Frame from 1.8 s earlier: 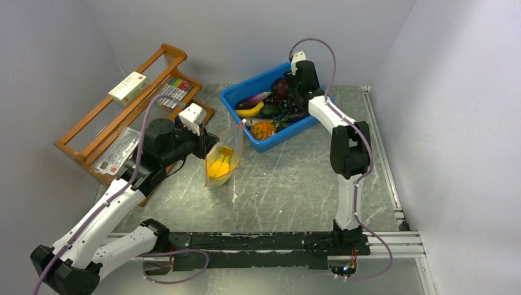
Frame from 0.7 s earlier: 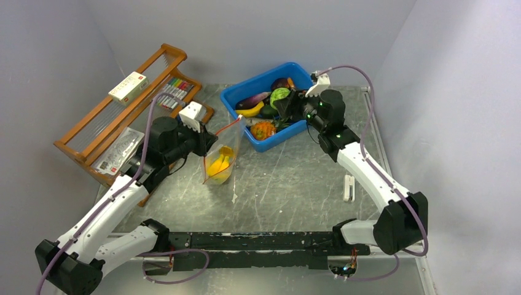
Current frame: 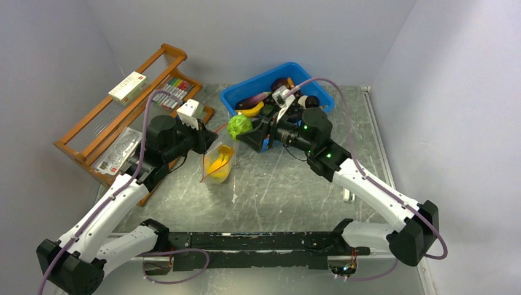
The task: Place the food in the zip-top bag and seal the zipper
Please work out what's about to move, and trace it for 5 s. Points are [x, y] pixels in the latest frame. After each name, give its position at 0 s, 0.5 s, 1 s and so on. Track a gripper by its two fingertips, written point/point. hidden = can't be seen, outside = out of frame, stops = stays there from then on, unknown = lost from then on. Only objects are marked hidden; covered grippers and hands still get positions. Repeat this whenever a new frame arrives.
light green round fruit: [240, 127] [223, 145] [228, 139] [229, 139] [226, 143] [224, 151] [222, 161] [221, 162] stops
robot's right gripper: [238, 135]/[248, 124] [221, 152]/[231, 141] [222, 144]/[235, 135] [225, 144]/[238, 135] [222, 151]/[234, 140] [221, 153]/[235, 139] [218, 142]/[232, 127] [247, 105]/[265, 96] [261, 105]/[278, 99] [262, 107]/[278, 101] [274, 97]/[289, 91]

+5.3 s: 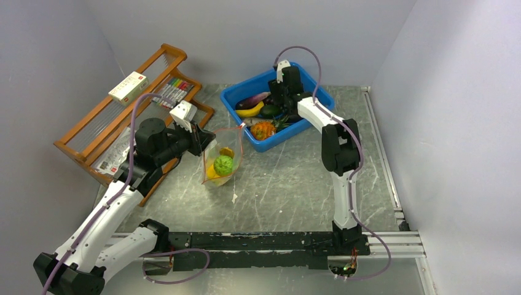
dark red apple: hidden hidden hidden hidden [275, 112] [252, 129] [229, 140] [223, 158] [215, 168] stops
robot's right gripper: [276, 96]/[290, 91] [275, 95]/[286, 91] [276, 93]/[285, 90] [279, 90]/[288, 87] [272, 110]/[280, 108] [250, 128]/[256, 123] [227, 141]/[233, 135] [222, 140]/[231, 134] [222, 142]/[234, 135] [220, 141]/[232, 133] [231, 117]/[245, 108]

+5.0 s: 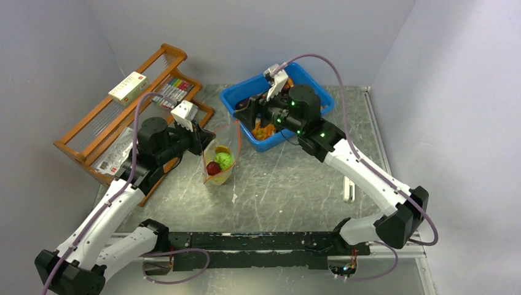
robot's right gripper: [234, 113]/[248, 104] [271, 98]/[287, 93] [294, 98]/[308, 92] [301, 101]/[314, 95] [304, 103]/[318, 97] [305, 106]/[319, 99] [305, 106]/[317, 101] [304, 106]/[315, 101] [299, 101]/[311, 96] [289, 102]/[303, 98] [259, 120]/[269, 114]

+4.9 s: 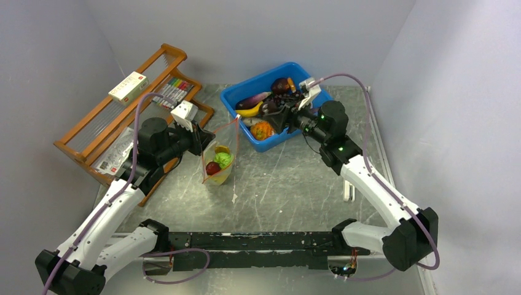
dark purple plum: [272, 108] [241, 127] [226, 141] [223, 152] [224, 164] [226, 168] stops
robot's right gripper: [264, 115]/[275, 109] [236, 138]/[243, 127] [224, 150]/[231, 138] [222, 152]/[230, 141] [219, 147]/[229, 133] [232, 119]/[247, 107] [252, 111]/[269, 104] [255, 121]/[272, 113] [270, 111]/[287, 104] [276, 107]/[295, 99] [276, 108]/[295, 99]

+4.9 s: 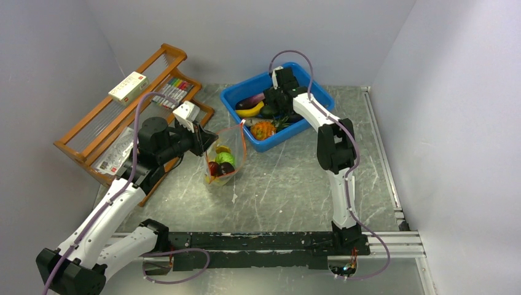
bunch of black grapes: hidden hidden hidden hidden hidden hidden hidden hidden [295, 100] [292, 98] [277, 107]
robot's right gripper: [276, 108]/[294, 99] [279, 111]/[296, 102] [281, 109]/[294, 103] [283, 108]/[292, 103] [281, 105]/[295, 98] [280, 113]/[295, 106] [284, 109]/[290, 106] [286, 105]/[291, 103] [288, 95]/[292, 94] [287, 89]/[290, 88] [269, 96]/[273, 94]

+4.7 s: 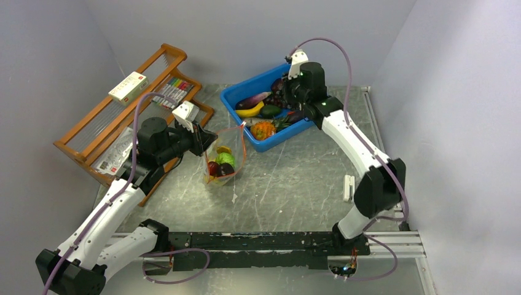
bunch of black grapes: [291, 97] [270, 112] [257, 128] [244, 146] [235, 151] [231, 148] [227, 150] [225, 149] [224, 160] stops
robot's right gripper: [283, 89]/[287, 88] [265, 103]/[268, 100] [252, 117]/[254, 113] [239, 138]/[240, 134] [227, 144]/[228, 142] [222, 138]/[225, 137] [217, 139]/[221, 138] [215, 137]/[222, 137] [217, 138]/[223, 136] [227, 116]/[235, 112] [262, 101]/[271, 101]

